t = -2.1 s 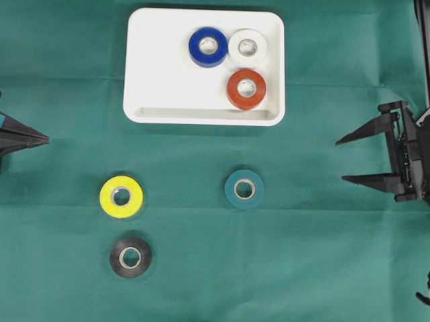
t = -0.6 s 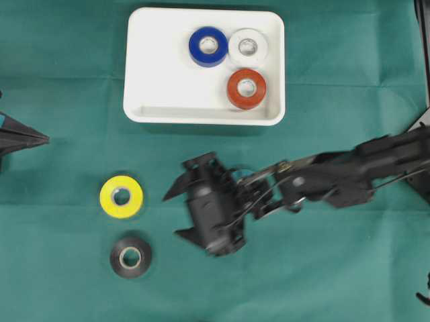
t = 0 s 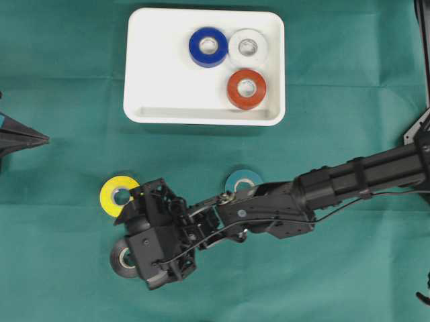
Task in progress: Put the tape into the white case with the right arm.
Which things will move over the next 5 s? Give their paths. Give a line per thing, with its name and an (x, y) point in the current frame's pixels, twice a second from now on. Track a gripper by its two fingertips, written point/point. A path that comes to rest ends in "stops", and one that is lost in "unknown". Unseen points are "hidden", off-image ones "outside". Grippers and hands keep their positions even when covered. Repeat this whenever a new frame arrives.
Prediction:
black tape roll: (130, 257) (130, 257) hidden hidden hidden hidden hidden hidden (124, 85) (142, 77) (162, 72)
robot's right gripper: (129, 252)/(123, 227) (122, 251)/(116, 226) (123, 258)/(118, 234) (130, 250)/(127, 227) (126, 242)/(125, 234) (125, 240)/(125, 235) (123, 228)/(124, 223) (124, 189)/(125, 184) (129, 93)/(131, 89) (145, 56)/(147, 52) (169, 59)/(171, 55)

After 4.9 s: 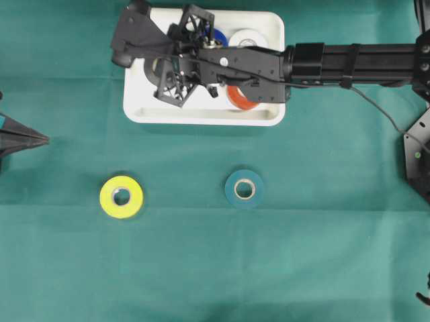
black tape roll: (161, 68) (166, 86) stops
robot's right gripper: (168, 53)/(170, 49) (171, 72)/(173, 68) (163, 86)/(181, 49) (205, 90)/(223, 52) (261, 100)/(278, 63) (301, 117)/(315, 80) (333, 133)/(342, 95) (335, 145)/(340, 107) (342, 178)/(338, 139) (314, 200)/(306, 163) (260, 215)/(250, 180)

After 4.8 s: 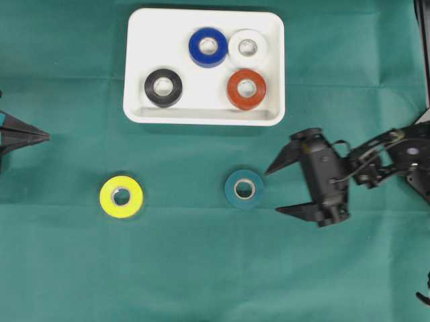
teal tape roll: (244, 189) (244, 189) (244, 189) (244, 189) (243, 189) (243, 189) (239, 191) (233, 180) (226, 160) (219, 140) (210, 97)
robot's right gripper: (279, 210)/(271, 174) (251, 216)/(242, 181) (252, 216)/(244, 182) (250, 218)/(242, 184) (248, 206)/(245, 192) (247, 207)/(244, 193) (245, 208)/(244, 204) (241, 209)/(240, 204) (237, 210)/(236, 205) (223, 159)/(223, 154) (212, 113)/(213, 108)

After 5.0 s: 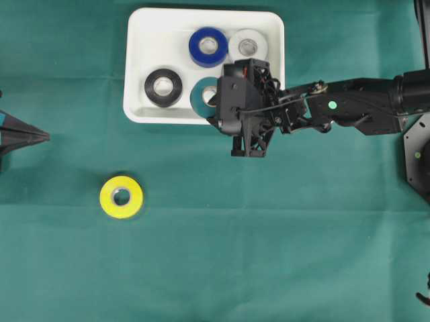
robot's right gripper: (212, 113)/(213, 108) (208, 120)/(213, 92) (216, 126)/(223, 88) (281, 131)/(287, 91) (333, 134)/(337, 101) (338, 151)/(338, 119) (339, 169)/(336, 137) (320, 178)/(315, 146) (250, 188)/(245, 157) (175, 205)/(170, 173) (132, 210)/(128, 178)

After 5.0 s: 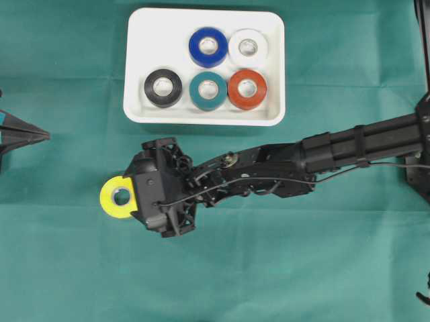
yellow tape roll: (122, 197) (122, 197) (122, 197) (122, 197) (121, 196) (116, 191) (116, 183) (124, 144) (142, 74) (164, 45) (171, 45)
robot's right gripper: (132, 210)/(129, 178) (121, 221)/(118, 189) (128, 223)/(128, 191) (129, 225)/(129, 194) (124, 213)/(124, 206) (125, 208)/(125, 202) (119, 199)/(119, 194) (124, 158)/(125, 153) (133, 73)/(136, 68) (163, 57)/(166, 52) (168, 55)/(171, 50)

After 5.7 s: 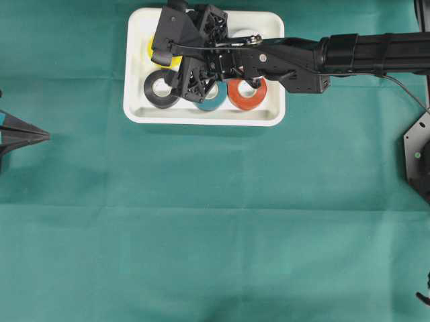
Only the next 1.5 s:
robot's right gripper: (164, 64)/(176, 37) (178, 71)/(194, 33) (238, 91)/(252, 52) (283, 104)/(296, 65)

